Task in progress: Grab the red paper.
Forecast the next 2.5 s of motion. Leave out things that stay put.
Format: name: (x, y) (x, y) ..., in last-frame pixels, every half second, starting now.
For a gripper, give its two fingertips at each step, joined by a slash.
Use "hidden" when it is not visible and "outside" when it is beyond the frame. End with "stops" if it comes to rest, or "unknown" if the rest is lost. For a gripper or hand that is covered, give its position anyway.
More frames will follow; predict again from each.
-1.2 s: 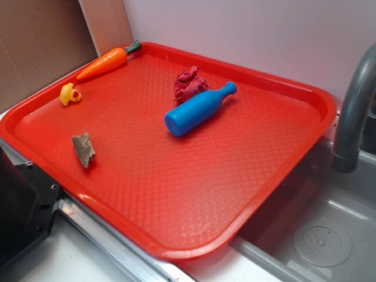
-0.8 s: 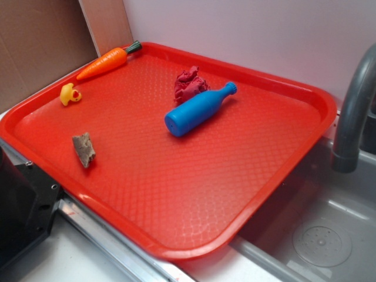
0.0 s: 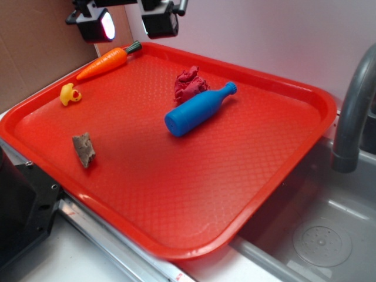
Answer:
crumpled red paper: (191, 87) (191, 87) (192, 87) (191, 89) (162, 63) (135, 36)
blue plastic bottle: (198, 110) (198, 110) (199, 110) (198, 109) (213, 123) (227, 137)
black robot gripper: (109, 40)/(150, 37) (116, 48)/(158, 44) (154, 84)/(193, 76) (175, 104)/(208, 95) (150, 77)/(180, 71) (123, 49)/(152, 45)

